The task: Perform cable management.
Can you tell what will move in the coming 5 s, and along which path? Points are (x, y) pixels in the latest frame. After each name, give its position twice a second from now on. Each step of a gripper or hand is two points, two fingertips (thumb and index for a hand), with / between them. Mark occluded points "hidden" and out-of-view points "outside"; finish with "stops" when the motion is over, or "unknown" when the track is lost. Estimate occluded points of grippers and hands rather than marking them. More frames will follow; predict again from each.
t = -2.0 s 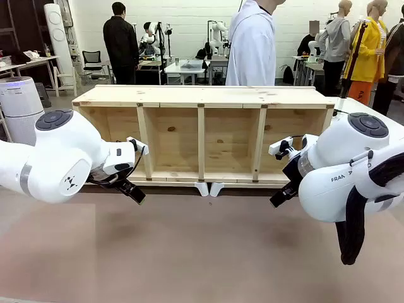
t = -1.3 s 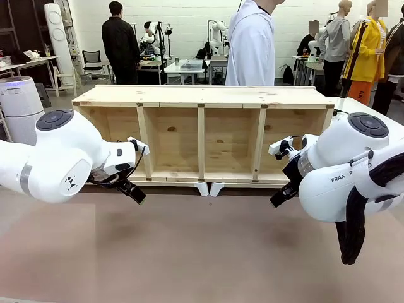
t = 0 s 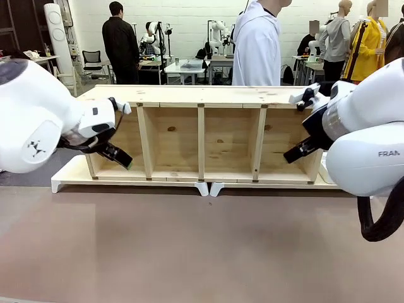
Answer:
black power cable with plug: (353, 138) (353, 138) (360, 135) (356, 131) (342, 127) (284, 108) (144, 83) hidden hidden hidden hidden
hand on the left: outside outside outside outside (247, 83)/(250, 86) (186, 71)/(189, 74) (107, 61)/(104, 64) outside outside outside outside
robot's left gripper: (130, 165)/(108, 153) (117, 135)/(90, 122) (87, 123)/(54, 112) (53, 113)/(15, 104) (49, 113)/(11, 104) stops
robot's right gripper: (311, 145)/(286, 159) (337, 124)/(307, 136) (367, 116)/(333, 125) (383, 111)/(346, 122) stops

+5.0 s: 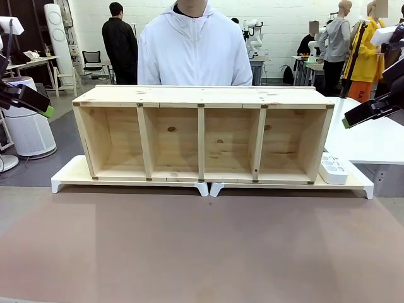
black power cable with plug: hidden (160, 190) (157, 196) (154, 205) (151, 213) (146, 217) (147, 217) (144, 219) stops
robot's right gripper: (383, 112)/(346, 123) (383, 112)/(346, 123) (383, 112)/(346, 123) (383, 112)/(346, 123) (383, 112)/(346, 123) (383, 112)/(346, 123) (383, 112)/(346, 123) (338, 116)/(307, 130) (282, 121)/(257, 138) (234, 142)/(213, 160) (205, 162)/(185, 179)

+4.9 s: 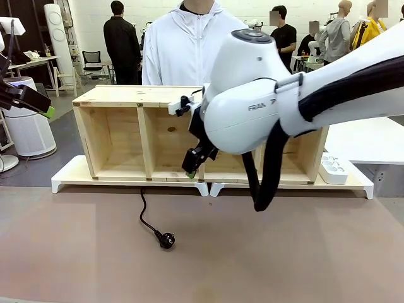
robot's right gripper: (210, 159)/(189, 175) (188, 177)/(167, 194) (182, 181)/(161, 198) (182, 183)/(161, 199) (179, 215)/(158, 231) (165, 217)/(144, 233) (168, 231)/(146, 246) (167, 232)/(148, 245) (164, 236)/(154, 242) (159, 238)/(159, 239) (161, 237)/(157, 240)

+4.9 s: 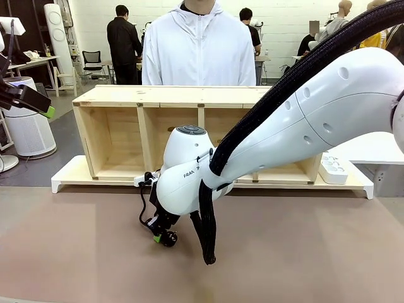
black power cable with plug: (143, 219) (143, 219) (148, 219) (157, 218) (176, 213) (192, 208) (197, 204) (223, 187) (247, 173) (266, 171) (285, 170)
robot's right gripper: (160, 238)/(158, 239) (161, 237)/(157, 240) (161, 237)/(157, 240) (173, 238)/(169, 241) (202, 242)/(197, 245) (208, 227)/(202, 229) (208, 227)/(202, 229) (229, 205)/(223, 205) (292, 169)/(285, 168) (347, 164)/(340, 163) (393, 160)/(385, 159)

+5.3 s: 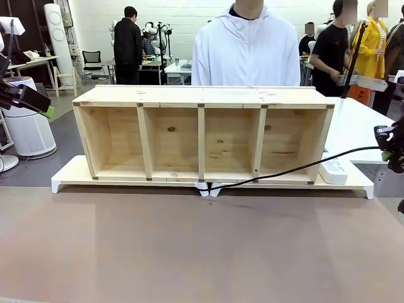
black power cable with plug: (297, 169) (301, 170) (302, 168) (299, 160) (296, 160) (294, 167) (294, 168) (292, 171) stops
robot's right gripper: (393, 159)/(386, 158) (394, 160)/(387, 160) outside (392, 130)/(386, 131) (373, 124)/(368, 124) (367, 123)/(361, 123) (367, 122)/(361, 122) (363, 123)/(358, 123) stops

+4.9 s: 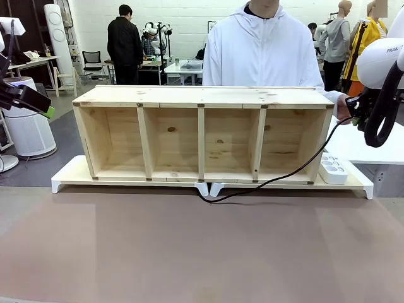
black power cable with plug: (291, 174) (291, 174) (291, 174) (293, 179) (293, 172) (298, 185) (295, 171) (297, 176) (301, 190) (299, 202) (297, 215)
hand on the right: (350, 112)/(348, 123) (348, 116)/(345, 124) (347, 117)/(343, 124) (347, 121)/(345, 128) (353, 129)/(358, 135) (350, 131)/(358, 138) (369, 115)/(366, 131) (374, 118)/(373, 135) (385, 122)/(386, 136) (392, 120)/(394, 131) (399, 118)/(401, 126)
robot's right gripper: (361, 124)/(356, 124) (361, 124)/(356, 124) (363, 123)/(354, 123) (372, 122)/(348, 122) (376, 121)/(346, 122) stops

